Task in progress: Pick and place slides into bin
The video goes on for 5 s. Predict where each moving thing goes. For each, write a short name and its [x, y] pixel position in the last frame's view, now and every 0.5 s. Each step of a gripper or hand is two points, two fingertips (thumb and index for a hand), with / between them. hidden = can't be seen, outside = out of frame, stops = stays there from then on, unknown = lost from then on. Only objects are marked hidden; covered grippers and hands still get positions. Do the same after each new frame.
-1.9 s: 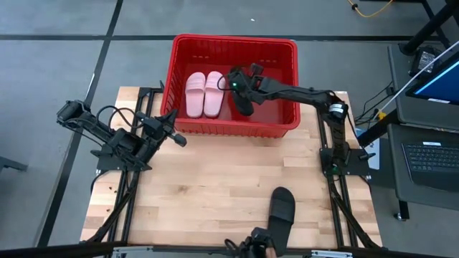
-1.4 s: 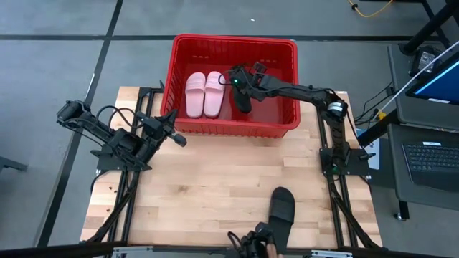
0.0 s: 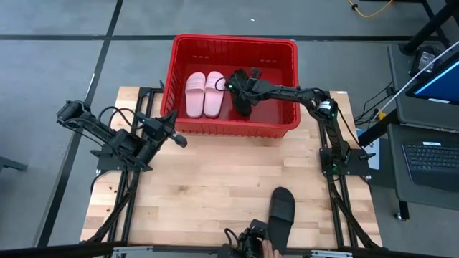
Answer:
robot's left gripper: [177, 110]/[177, 110] [177, 110]/[177, 110] [177, 110]/[177, 110] [177, 110]/[177, 110] [177, 110]/[177, 110] [177, 110]/[177, 110] [177, 110]/[177, 110] [178, 112]/[178, 112] [179, 131]/[179, 131] [172, 162]/[172, 162] [189, 182]/[189, 182]
robot's right gripper: [247, 83]/[247, 82] [244, 85]/[244, 85] [239, 87]/[240, 85] [236, 88]/[237, 87] [234, 90]/[238, 85] [232, 94]/[236, 88] [231, 88]/[234, 82] [235, 77]/[235, 77] [229, 102]/[229, 102] [213, 143]/[213, 142] [220, 177]/[220, 177]

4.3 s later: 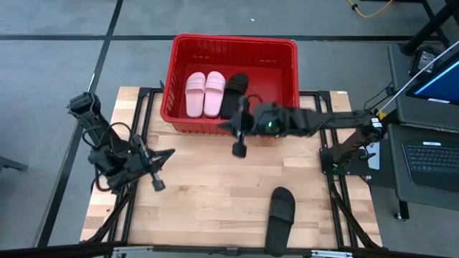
robot's left gripper: [175, 149]/[175, 149] [180, 182]/[180, 182] [193, 174]/[193, 174] [193, 164]/[193, 164] [191, 149]/[191, 149] stops
robot's right gripper: [217, 125]/[217, 125] [214, 165]/[214, 165] [232, 189]/[232, 189] [256, 198]/[256, 198] [274, 208]/[274, 208] [288, 227]/[288, 226] [286, 232]/[288, 228] [285, 228]/[290, 218] [281, 221]/[286, 211] [284, 217]/[289, 208] [282, 216]/[287, 208]

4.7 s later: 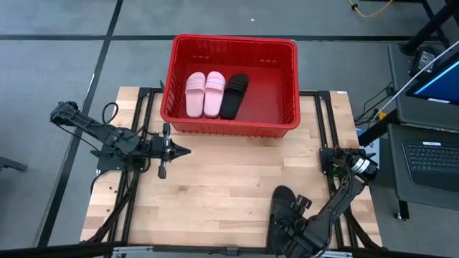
black slide sandal: [281, 219] [278, 221] [276, 222] [270, 223] [256, 208] [246, 180] [252, 143] [257, 106] [271, 103] [272, 93] [268, 86]
robot's left gripper: [191, 151]/[191, 151] [191, 152]/[191, 152] [191, 152]/[191, 152] [191, 152]/[191, 152] [191, 153]/[191, 153] [191, 153]/[191, 153] [191, 152]/[191, 152] [191, 148]/[191, 148] [191, 147]/[191, 147] [190, 143]/[190, 143] [190, 140]/[190, 140]
robot's right gripper: [284, 217]/[289, 208] [283, 215]/[286, 209] [284, 213]/[285, 212] [279, 208]/[280, 207] [262, 190]/[262, 189] [250, 165]/[250, 164] [259, 117]/[260, 116] [268, 96]/[268, 96] [286, 92]/[287, 92] [278, 82]/[279, 81] [273, 69]/[274, 68]

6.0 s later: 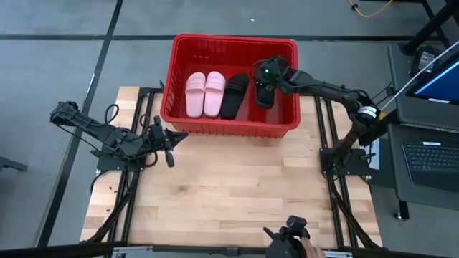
black slide sandal: [265, 85] [264, 87] [262, 89] [261, 91] [260, 95] [260, 97] [260, 98] stops
operator's hand: [298, 248]/[302, 237] [295, 245]/[298, 233] [292, 243]/[294, 229] [290, 241]/[292, 227] [288, 240]/[290, 226] [288, 242]/[290, 228] [286, 242]/[286, 229] [287, 246]/[288, 234] [287, 242]/[290, 228] [288, 243]/[292, 228] [287, 245]/[290, 232]
robot's right gripper: [269, 76]/[269, 75] [268, 80]/[268, 80] [266, 81]/[266, 80] [264, 83]/[264, 82] [263, 86]/[263, 85] [262, 91]/[263, 89] [260, 94]/[260, 92] [258, 97]/[259, 95] [258, 99]/[260, 91] [259, 101]/[262, 90] [257, 96]/[260, 86]

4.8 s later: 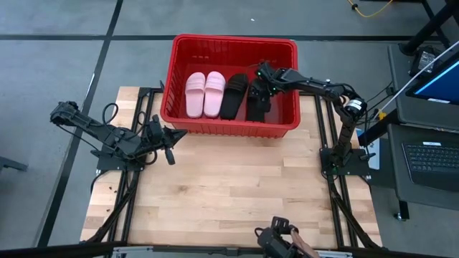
robot's left gripper: [188, 131]/[188, 131] [188, 131]/[188, 131] [184, 129]/[184, 129] [178, 131]/[178, 131] [168, 133]/[168, 133] [174, 144]/[174, 144] [178, 145]/[178, 145] [182, 140]/[182, 140] [180, 129]/[180, 129] stops
robot's right gripper: [259, 101]/[262, 90] [251, 87]/[255, 76] [241, 95]/[246, 85] [232, 116]/[233, 116] [219, 140]/[220, 139] [222, 159]/[222, 158] [217, 180]/[217, 179] [240, 168]/[240, 167] [266, 164]/[266, 163] [292, 167]/[291, 166] [292, 165]/[291, 165]

